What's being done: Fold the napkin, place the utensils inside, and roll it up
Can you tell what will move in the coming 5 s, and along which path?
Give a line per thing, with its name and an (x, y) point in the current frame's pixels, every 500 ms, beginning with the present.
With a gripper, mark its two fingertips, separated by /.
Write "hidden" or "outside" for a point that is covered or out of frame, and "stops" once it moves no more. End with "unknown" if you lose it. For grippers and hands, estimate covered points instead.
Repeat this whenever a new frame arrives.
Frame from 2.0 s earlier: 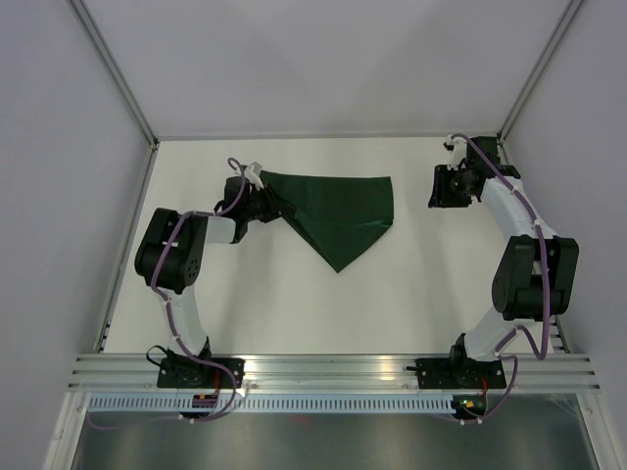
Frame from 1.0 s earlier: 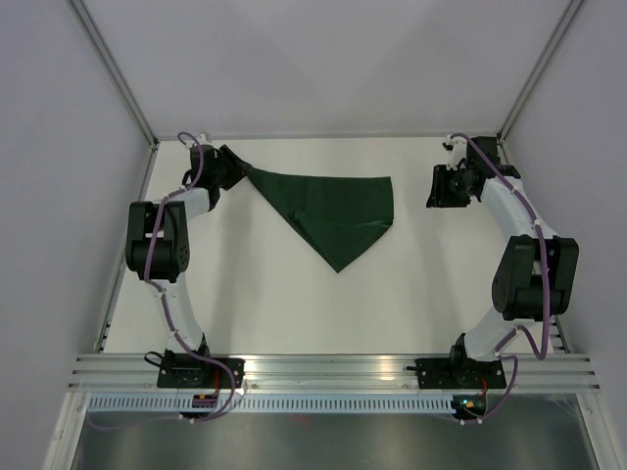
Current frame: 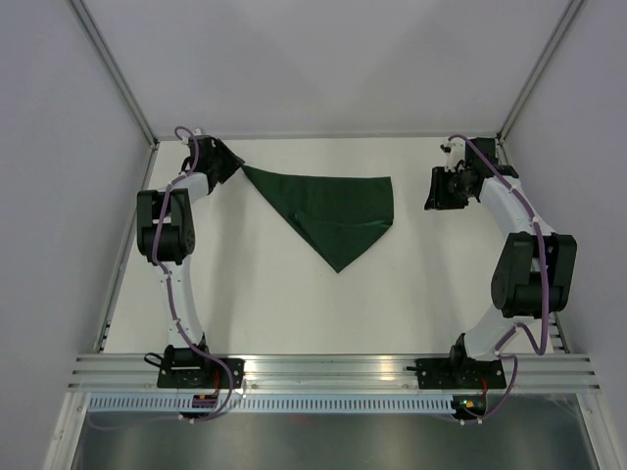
dark green napkin: (333, 211) (333, 211) (333, 211) (335, 212) (337, 212) (339, 214) (342, 217) (343, 218) (343, 218) stops
robot's left gripper: (234, 171)/(243, 162) (238, 173)/(245, 165) (243, 172)/(245, 170) (255, 170)/(255, 170) (278, 159)/(278, 159) (305, 175)/(305, 175) (317, 195)/(317, 195) (324, 197)/(324, 197) (329, 202)/(329, 202) (339, 213)/(339, 213) (346, 229)/(346, 229)
robot's right gripper: (427, 206)/(437, 207) (426, 208)/(436, 208) (426, 207)/(435, 208) (426, 207)/(435, 207) (426, 207)/(435, 207) (426, 208)/(436, 207) (425, 217)/(434, 216) (423, 217)/(432, 216) (423, 218)/(432, 218) stops

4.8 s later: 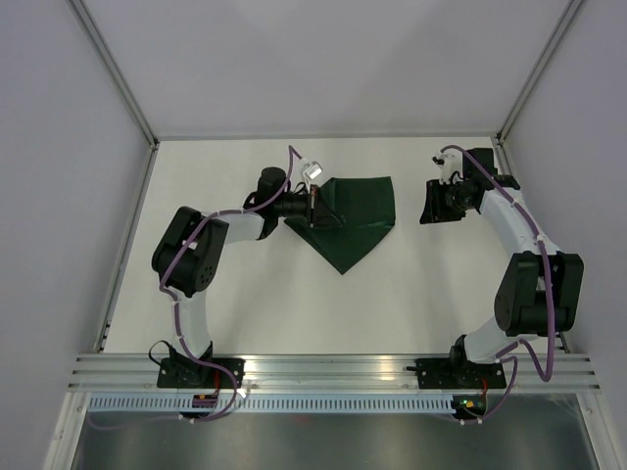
robot's left gripper: (343, 222)/(343, 222) (350, 238)/(350, 238) (353, 254)/(353, 254) (354, 259)/(354, 259) (352, 265)/(352, 265) (351, 264)/(353, 266) (350, 263)/(354, 266) (351, 264)/(355, 269) (335, 225)/(342, 229) (298, 189)/(300, 189) (299, 209)/(299, 209)
robot's right gripper: (421, 221)/(431, 220) (420, 222)/(430, 221) (420, 224)/(430, 223) (420, 227)/(430, 226) (420, 226)/(430, 225) (420, 226)/(430, 225) (420, 226)/(429, 225) (420, 226)/(429, 225) (413, 231)/(422, 229) (401, 240)/(409, 238) (398, 241)/(405, 240)

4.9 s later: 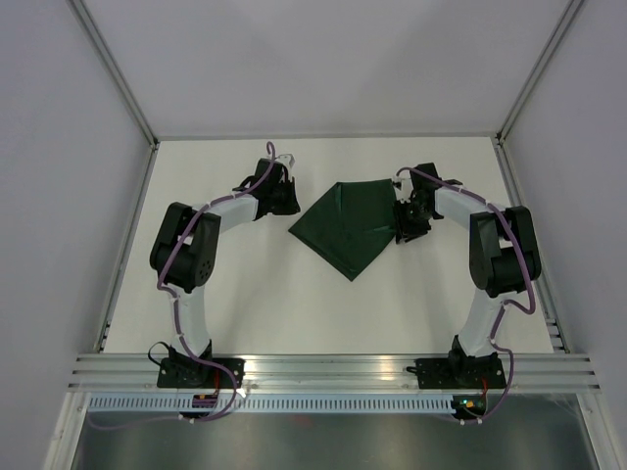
robot's left gripper: (299, 209)/(299, 209) (299, 218)/(299, 218) (305, 226)/(305, 226) (310, 244)/(310, 244) (301, 231)/(301, 230) (286, 214)/(287, 214) (284, 204)/(286, 204) (279, 204)/(283, 204) (277, 195)/(282, 194) stops
robot's right gripper: (398, 241)/(405, 240) (395, 234)/(403, 233) (394, 225)/(401, 224) (391, 212)/(398, 211) (397, 209)/(407, 208) (411, 190)/(423, 186) (390, 232)/(400, 220) (358, 258)/(362, 242) (341, 273)/(342, 257) (338, 267)/(340, 251) (338, 267)/(340, 252)

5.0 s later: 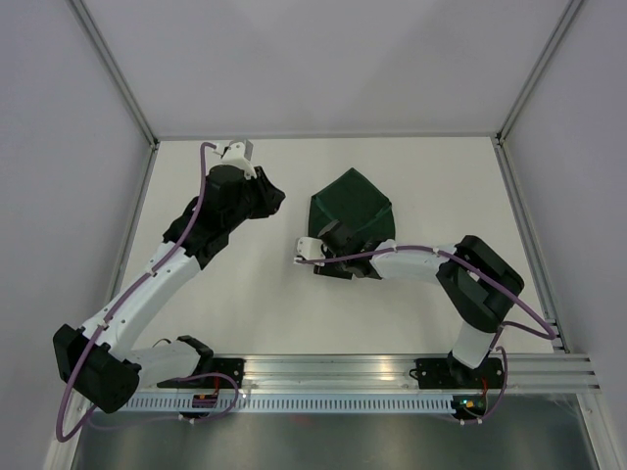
robot's left gripper: (277, 195)/(283, 194) (279, 196)/(284, 195) (279, 196)/(285, 195) (280, 198)/(286, 198) (282, 216)/(288, 216) (284, 229)/(290, 229) (288, 232)/(296, 232) (293, 237)/(301, 240) (299, 240)/(304, 243) (316, 248)/(324, 259) (337, 248)/(343, 261)

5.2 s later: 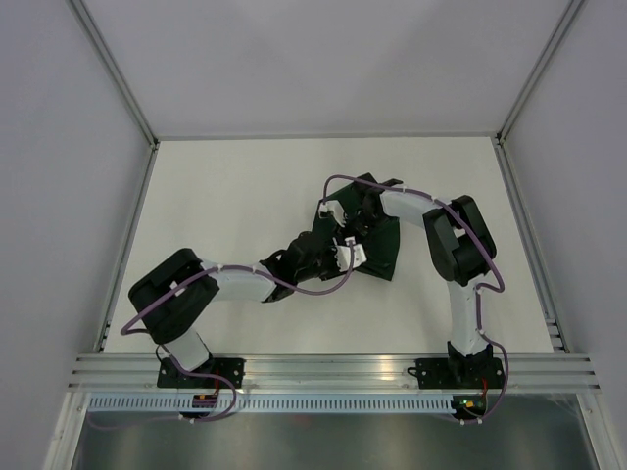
dark green napkin: (359, 231) (362, 235) (364, 237) (365, 238) (365, 238) (361, 241) (362, 245) stops
robot's left gripper: (343, 248)/(348, 262) (343, 253)/(345, 267) (345, 258)/(346, 273) (347, 259)/(348, 273) (348, 268)/(348, 270) (351, 273)/(351, 275) (354, 278)/(354, 280) stops
robot's right gripper: (345, 263)/(345, 263) (349, 268)/(349, 268) (351, 271)/(351, 271) (351, 270)/(351, 270) (352, 271)/(352, 271) (357, 269)/(359, 263) (370, 250)/(375, 243) (391, 245)/(397, 238) (386, 274)/(390, 258) (378, 287)/(380, 265) (385, 286)/(387, 264)

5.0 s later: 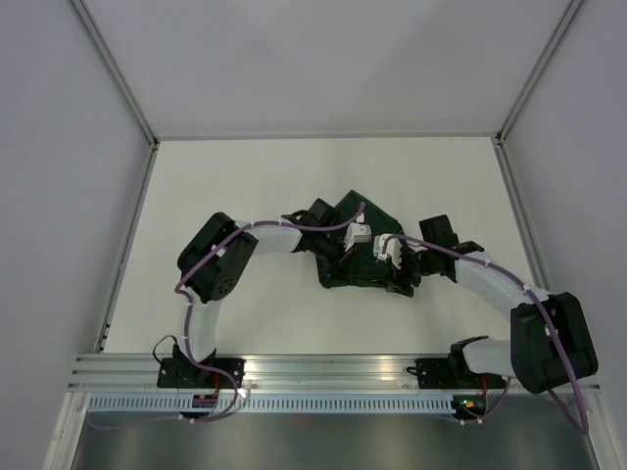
dark green napkin: (362, 247) (363, 247) (363, 247) (363, 247) (364, 247) (367, 246) (369, 247) (372, 246) (373, 246) (377, 244) (378, 244)
robot's left gripper: (354, 282)/(354, 283) (354, 282)/(354, 283) (354, 282)/(354, 283) (354, 282)/(354, 283) (354, 281)/(354, 282) (354, 273)/(355, 276) (353, 250)/(355, 256) (368, 267)/(369, 277) (369, 269)/(368, 282) (372, 272)/(371, 283) (369, 275)/(368, 280)
robot's right gripper: (385, 289)/(388, 266) (383, 290)/(384, 267) (379, 290)/(380, 270) (378, 284)/(378, 276) (379, 282)/(379, 282) (381, 282)/(381, 282) stops

